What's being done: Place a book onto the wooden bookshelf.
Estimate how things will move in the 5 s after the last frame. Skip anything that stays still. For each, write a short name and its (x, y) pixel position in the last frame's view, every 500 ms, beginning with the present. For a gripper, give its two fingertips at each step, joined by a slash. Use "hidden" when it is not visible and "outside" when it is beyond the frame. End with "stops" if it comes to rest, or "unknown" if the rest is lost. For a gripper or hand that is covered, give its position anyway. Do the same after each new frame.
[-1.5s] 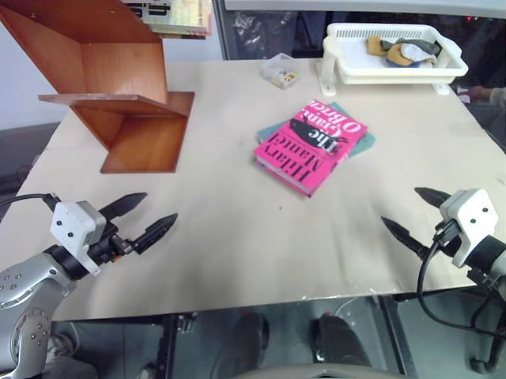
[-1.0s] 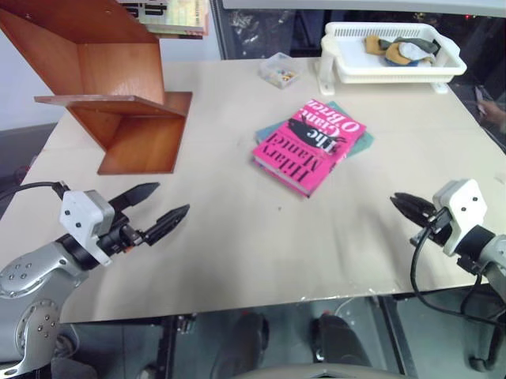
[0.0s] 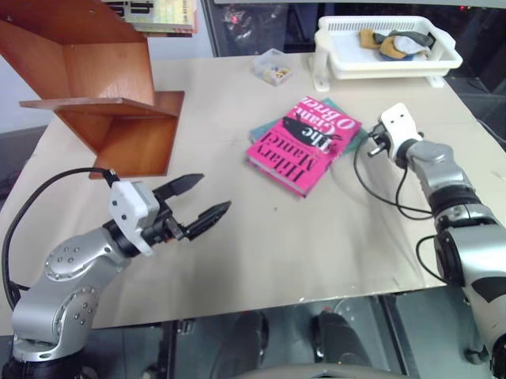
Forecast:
pink hardcover book: (304, 144) (299, 144) (295, 144) (295, 144) (296, 144) (296, 144) (296, 144) (296, 144) (296, 143) (287, 136) (281, 124)
left gripper: (204, 174)/(232, 201) (200, 180)/(229, 206) (196, 185)/(226, 210) (203, 180)/(231, 206) (217, 174)/(243, 198) (225, 170)/(250, 194) (226, 178)/(250, 201) (225, 177)/(249, 201) (223, 178)/(247, 202) (216, 181)/(240, 205) (212, 184)/(239, 207)
right gripper: (368, 135)/(372, 131) (358, 135)/(362, 131) (348, 136)/(352, 131) (347, 141)/(357, 136) (349, 149)/(368, 143) (346, 168)/(376, 161) (321, 183)/(348, 170) (330, 183)/(345, 174) (314, 182)/(320, 178) (283, 178)/(287, 175) (256, 159)/(260, 156)

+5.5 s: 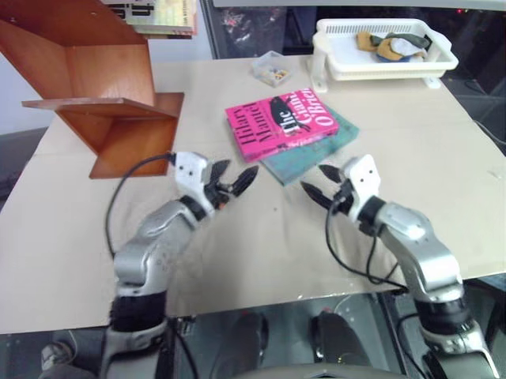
pink hardcover book: (281, 124) (289, 123) (293, 126) (300, 124) (301, 119) (304, 122) (307, 129) (307, 133) (304, 135) (300, 142) (307, 146)
teal book: (300, 139) (306, 140) (309, 141) (312, 142) (314, 140) (315, 143) (316, 151) stops
left gripper: (230, 160)/(259, 166) (274, 150)/(266, 171) (265, 146)/(261, 167) (267, 138)/(265, 157) (270, 140)/(268, 153) (272, 143)/(270, 154) (271, 147)/(269, 159) (265, 149)/(263, 162) (259, 151)/(257, 163) (251, 156)/(249, 165) (267, 163)/(264, 171)
right gripper: (300, 182)/(319, 165) (325, 192)/(357, 159) (334, 198)/(367, 168) (336, 190)/(369, 159) (334, 194)/(367, 163) (333, 196)/(366, 165) (332, 196)/(366, 166) (333, 196)/(367, 167) (333, 196)/(367, 167) (333, 197)/(366, 167) (344, 197)/(377, 171)

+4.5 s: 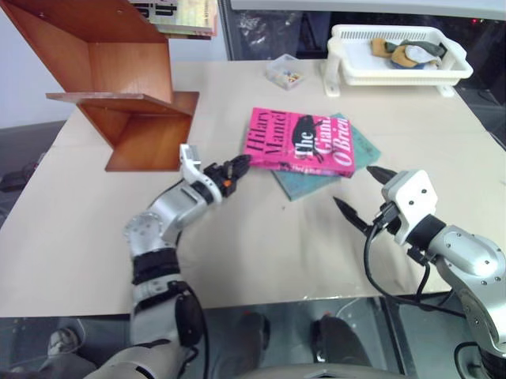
pink hardcover book: (300, 142) (307, 146) (315, 149) (314, 151) (305, 151) (293, 151) stops
left gripper: (251, 156)/(249, 165) (267, 163)/(264, 171) (284, 170)/(279, 176) (279, 176)/(277, 188) (255, 181)/(261, 206) (242, 180)/(251, 207) (259, 169)/(254, 178) (274, 154)/(266, 174) (277, 153)/(270, 172) (272, 156)/(266, 173) (267, 148)/(263, 169)
right gripper: (333, 197)/(366, 167) (344, 197)/(377, 171) (356, 197)/(387, 175) (363, 194)/(381, 183) (334, 198)/(344, 191) (302, 204)/(306, 198) (299, 215)/(311, 197) (323, 217)/(354, 182) (332, 214)/(365, 181) stops

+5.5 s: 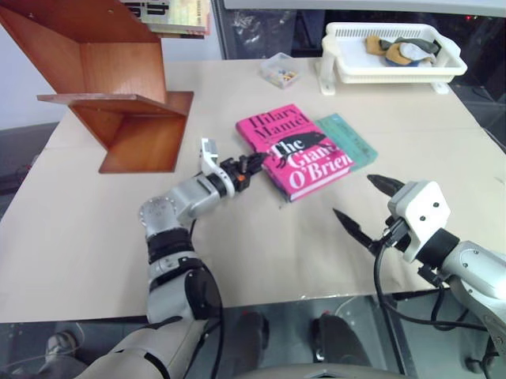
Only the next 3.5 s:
pink hardcover book: (294, 151) (303, 124) (313, 96) (299, 90) (150, 62) (103, 77) (94, 83) (88, 86)
left gripper: (268, 154)/(265, 165) (271, 136)/(267, 139) (275, 117)/(269, 112) (254, 107)/(250, 94) (136, 61)/(130, 43) (81, 77)/(75, 62) (84, 93)/(62, 57) (83, 107)/(45, 47)
right gripper: (333, 208)/(367, 176) (330, 207)/(363, 174) (327, 205)/(359, 172) (324, 203)/(353, 170) (327, 177)/(357, 133) (321, 159)/(352, 109) (318, 164)/(345, 114) (315, 168)/(339, 118)

